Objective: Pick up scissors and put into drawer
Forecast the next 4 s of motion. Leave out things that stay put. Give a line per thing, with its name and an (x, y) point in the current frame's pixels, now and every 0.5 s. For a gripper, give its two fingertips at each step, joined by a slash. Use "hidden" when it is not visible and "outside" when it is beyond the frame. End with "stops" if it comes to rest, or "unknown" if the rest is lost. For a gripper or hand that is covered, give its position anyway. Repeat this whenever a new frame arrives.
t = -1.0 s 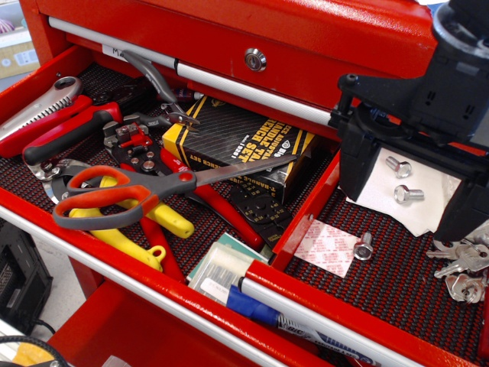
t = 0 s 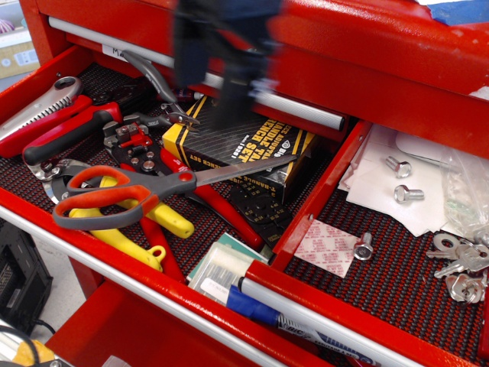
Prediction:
orange and gray scissors: (157, 189) (157, 189) (157, 189) (157, 190) (157, 198) (154, 171) (174, 119) (280, 162) (367, 224)
black robot gripper: (187, 86)/(231, 125) (180, 121)/(213, 159) (176, 159)/(206, 193) (177, 180)/(204, 209) (183, 199)/(194, 215) (189, 178)/(200, 195) (222, 137)/(232, 155) (318, 168)/(333, 188) (394, 216)/(413, 239)

